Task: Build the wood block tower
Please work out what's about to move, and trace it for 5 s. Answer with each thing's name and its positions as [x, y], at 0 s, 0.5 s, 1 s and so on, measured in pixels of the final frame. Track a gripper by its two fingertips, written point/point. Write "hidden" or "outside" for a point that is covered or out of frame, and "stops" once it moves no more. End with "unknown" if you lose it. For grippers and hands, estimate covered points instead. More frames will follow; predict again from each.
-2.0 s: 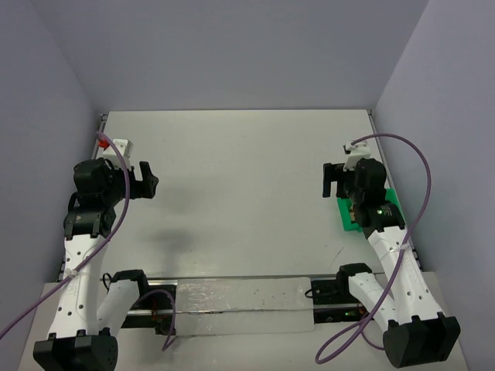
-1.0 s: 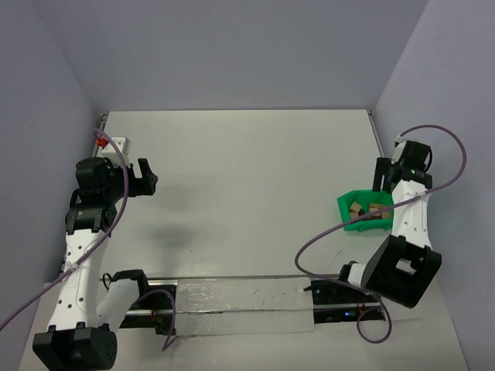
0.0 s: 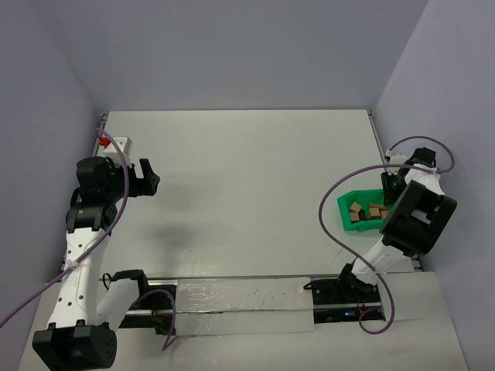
green plastic bin: [370, 210] [361, 196] [290, 181] [266, 194] [261, 173] [249, 185] [238, 197] [255, 181] [295, 176] [356, 204] [364, 211]
light wood cube: [356, 207] [348, 196] [275, 188] [256, 203] hidden hidden hidden hidden [239, 202] stops
light wood cube: [354, 217] [346, 206] [281, 194] [263, 207] hidden hidden hidden hidden [250, 202] stops
long light wood block: [378, 206] [370, 190] [286, 173] [261, 191] hidden hidden [207, 240] stops
long dark wood block: [362, 214] [355, 203] [287, 190] [267, 201] hidden hidden [247, 212] stops
marked light wood cube: [374, 213] [367, 198] [292, 177] [268, 189] hidden hidden hidden [228, 241] stops
marked light wood cube: [385, 214] [379, 199] [302, 175] hidden hidden hidden [242, 277] [237, 267] stops
dark wood roof block: hidden hidden [307, 179] hidden hidden hidden hidden [193, 232] stops
small dark wood block: [369, 218] [362, 206] [294, 188] [274, 198] hidden hidden hidden hidden [273, 240] stops
small dark wood block: [376, 218] [369, 205] [299, 184] [278, 192] hidden hidden [258, 272] stops
robot's left gripper: [132, 176]/[158, 177] [134, 176]/[160, 178] [134, 176]/[160, 178] [129, 176]/[155, 176] [121, 178]/[147, 175] [115, 179]/[142, 175] [113, 179]/[141, 174] [113, 179]/[140, 174] [119, 176]/[146, 174] [126, 174]/[151, 175] [130, 175]/[155, 176]
robot's right gripper: [385, 204]/[392, 203] [378, 186]/[381, 185] [301, 159]/[302, 157] [272, 170]/[273, 168] [264, 160]/[265, 158] [239, 181]/[239, 180] [230, 195]/[230, 194] [252, 161]/[253, 159] [306, 152]/[307, 150] [369, 186]/[371, 184] [384, 203]/[386, 202]

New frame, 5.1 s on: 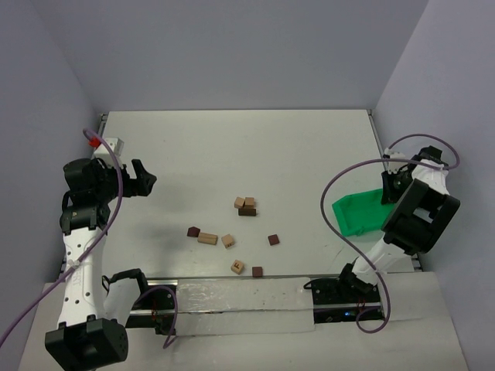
robot's left gripper: [130, 175]/[155, 176] [128, 174]/[154, 176] [129, 173]/[154, 176] [130, 173]/[155, 176] [141, 177]/[162, 185] [150, 183]/[169, 192] [149, 184]/[167, 192] stops
robot's right gripper: [383, 203]/[385, 203] [386, 199]/[388, 198] [377, 198]/[399, 196] [353, 163]/[377, 150] [272, 177]/[284, 158] [244, 202]/[253, 187] [237, 198]/[260, 193] [233, 197]/[257, 197] [232, 199]/[256, 200] [233, 202]/[256, 203] [235, 203]/[254, 203]

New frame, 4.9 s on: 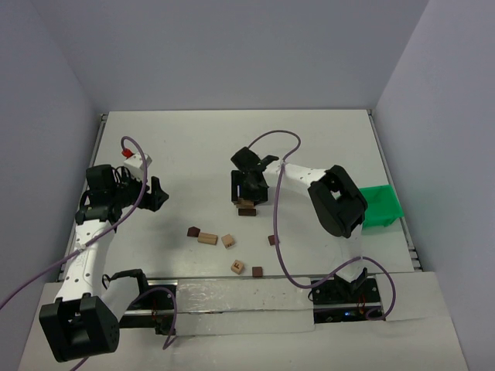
light wood cube: [240, 202] [240, 202] [236, 198] [232, 201] [230, 205] stops
light wood cube: [249, 202] [249, 202] [244, 194] [238, 197] [233, 198] stops
robot's right gripper: [235, 203]/[254, 203] [236, 204]/[254, 203] [231, 198]/[245, 190] [231, 208]/[238, 194] [229, 212]/[235, 194] [226, 213]/[237, 195] [225, 211]/[237, 195] [227, 211]/[237, 195] [228, 212]/[234, 196] [229, 212]/[231, 196] [229, 211]/[230, 196]

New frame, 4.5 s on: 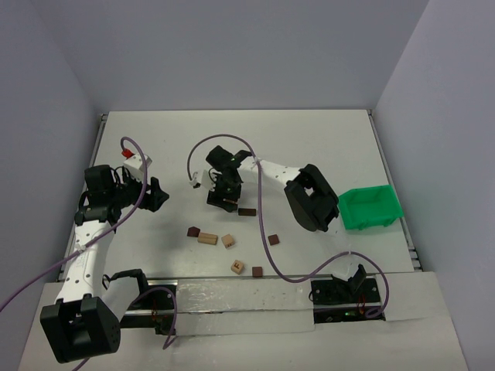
robot's right gripper: [229, 212]/[231, 196] [229, 211]/[230, 196] [230, 213]/[230, 198] [230, 217]/[231, 196] [227, 186]/[236, 166] [248, 199]/[250, 196] [246, 202]/[249, 198] [240, 198]/[245, 193] [239, 199]/[244, 193] stops

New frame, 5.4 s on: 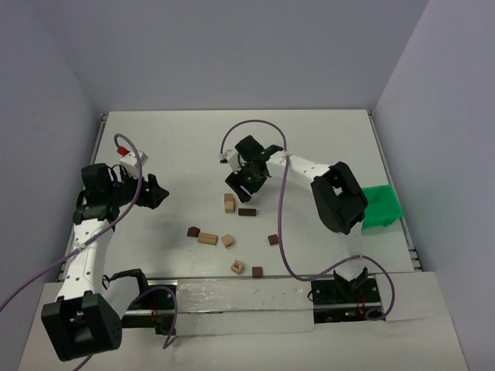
robot's left gripper: [151, 184]/[168, 192] [151, 184]/[169, 192] [141, 181]/[159, 185] [134, 175]/[148, 178] [130, 180]/[141, 181] [129, 180]/[142, 183] [126, 182]/[138, 184] stops
robot's right gripper: [242, 201]/[252, 189] [254, 210]/[258, 188] [234, 241]/[227, 214] [221, 230]/[200, 212] [216, 233]/[194, 227] [218, 235]/[196, 232] [222, 237]/[200, 236] [220, 238]/[196, 236] [219, 241]/[197, 237] stops

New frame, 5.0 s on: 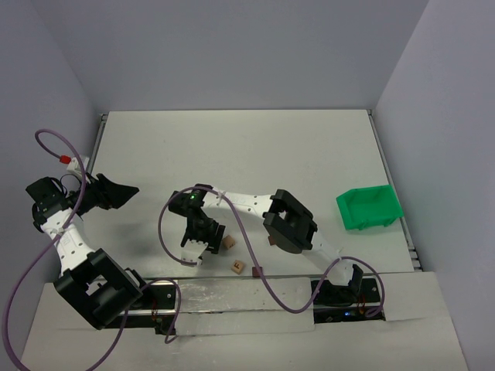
robot's left gripper: [126, 186]/[137, 188] [125, 185]/[137, 187] [121, 182]/[134, 183] [118, 174]/[133, 175] [113, 171]/[133, 171] stops
robot's right gripper: [217, 241]/[199, 238] [217, 242]/[200, 236] [232, 210]/[223, 194] [234, 201]/[232, 186] [230, 204]/[231, 189] [233, 209]/[232, 194] stops

